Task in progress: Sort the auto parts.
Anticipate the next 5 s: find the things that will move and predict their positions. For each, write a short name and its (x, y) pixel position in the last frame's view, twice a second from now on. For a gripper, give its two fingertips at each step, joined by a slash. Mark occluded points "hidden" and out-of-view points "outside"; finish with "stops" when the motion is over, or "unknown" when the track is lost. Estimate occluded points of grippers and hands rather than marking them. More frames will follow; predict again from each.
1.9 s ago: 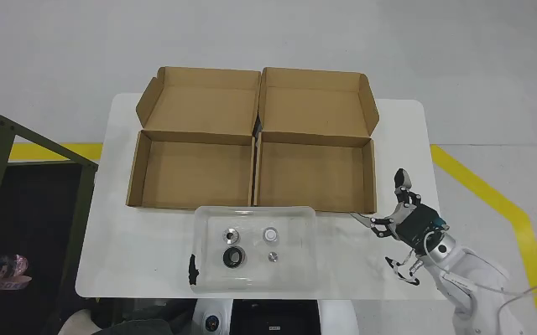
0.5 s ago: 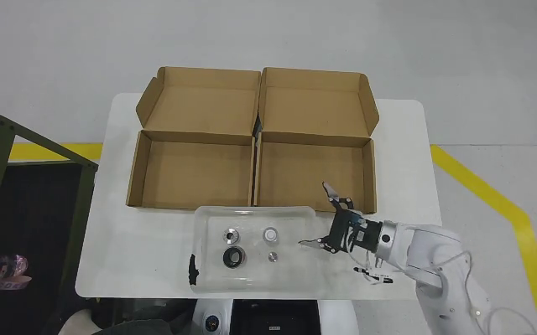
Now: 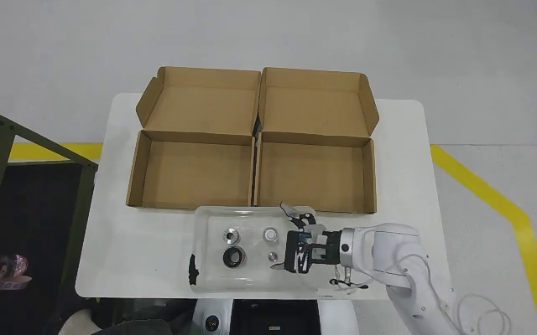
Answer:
small white bottle: (270, 235) (270, 235) (270, 235) (270, 235) (267, 236) (260, 233) (264, 214) (274, 188) (280, 162) (280, 158) (279, 157)
robot's right gripper: (273, 269)/(280, 206) (264, 280)/(266, 217) (264, 270)/(267, 215) (263, 247)/(266, 221) (260, 244)/(262, 226) (251, 243)/(252, 222) (255, 226)/(258, 203) (266, 197)/(271, 176) (272, 168)/(278, 152) (273, 160)/(279, 146) (272, 161)/(278, 148)

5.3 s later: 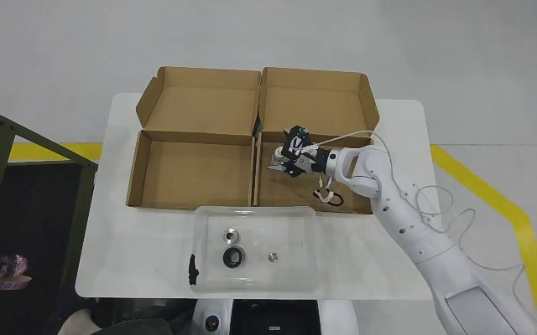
small silver-capped vial: (273, 257) (273, 257) (273, 257) hidden hidden (273, 257) (273, 257) (273, 257) hidden (270, 208) (283, 187)
robot's right gripper: (268, 169)/(284, 133) (269, 194)/(285, 137) (265, 240)/(276, 176) (268, 276)/(270, 212) (272, 274)/(274, 215) (274, 279)/(274, 223) (271, 270)/(269, 239) (262, 260)/(262, 254) (253, 237)/(254, 230) (266, 209)/(268, 203) (277, 189)/(279, 182)

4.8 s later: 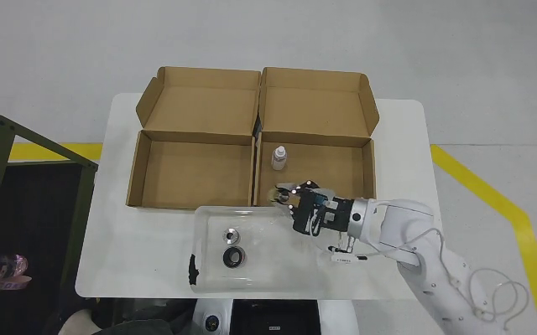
small silver-capped vial: (279, 195) (289, 174) (295, 169) hidden hidden (298, 169) stops
robot's right gripper: (273, 197)/(275, 191) (284, 177)/(286, 171) (291, 170)/(294, 165) (294, 169)/(296, 164) (291, 175)/(298, 159) (290, 174)/(301, 151) (267, 209)/(274, 178) (235, 243)/(235, 211) (232, 247)/(231, 219) (236, 244)/(235, 218) (233, 248)/(232, 223)

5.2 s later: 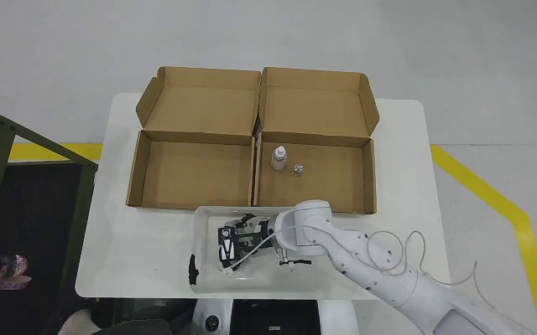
silver metal bushing: (231, 236) (230, 235) (224, 235) (217, 235) (217, 216) (222, 187) hidden hidden hidden (230, 162) (230, 162)
robot's right gripper: (231, 248)/(229, 222) (228, 246)/(227, 222) (223, 243)/(222, 227) (212, 244)/(211, 226) (214, 226)/(215, 207) (216, 198)/(218, 180) (216, 177)/(219, 162) (223, 169)/(226, 156) (224, 170)/(227, 155) (208, 177)/(213, 153) (203, 211)/(205, 182)

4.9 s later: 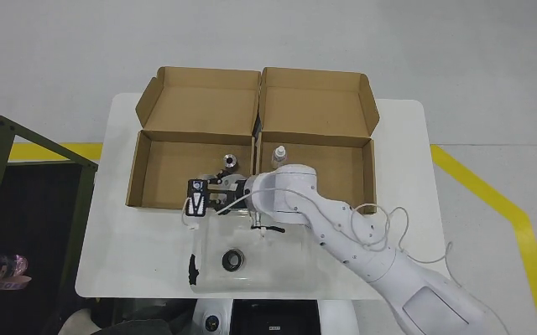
black cylindrical sleeve: (232, 260) (232, 260) (232, 260) (232, 260) (232, 260) (230, 260) (225, 256) (220, 241) (220, 217) (219, 192) (221, 185)
robot's right gripper: (202, 205)/(204, 176) (217, 239)/(218, 206) (228, 268)/(226, 237) (232, 274)/(230, 242) (232, 276)/(229, 241) (229, 276)/(225, 241) (219, 270)/(216, 246) (216, 258)/(215, 232) (217, 237)/(217, 211) (214, 206)/(216, 180) (214, 187)/(217, 164)

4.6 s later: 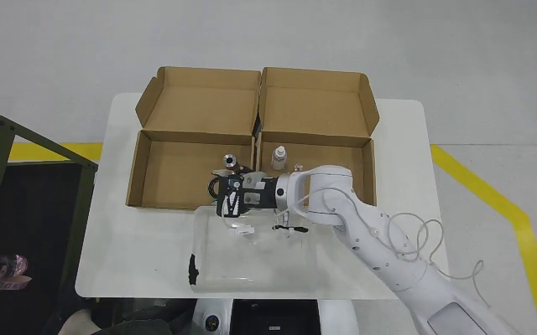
robot's right gripper: (213, 200)/(216, 175) (215, 186)/(218, 164) (219, 187)/(223, 167) (220, 192)/(223, 172) (220, 194)/(223, 171) (210, 191)/(214, 162) (220, 190)/(227, 156) (289, 173)/(312, 138) (338, 183)/(372, 149) (357, 199)/(402, 164) (364, 205)/(414, 169)

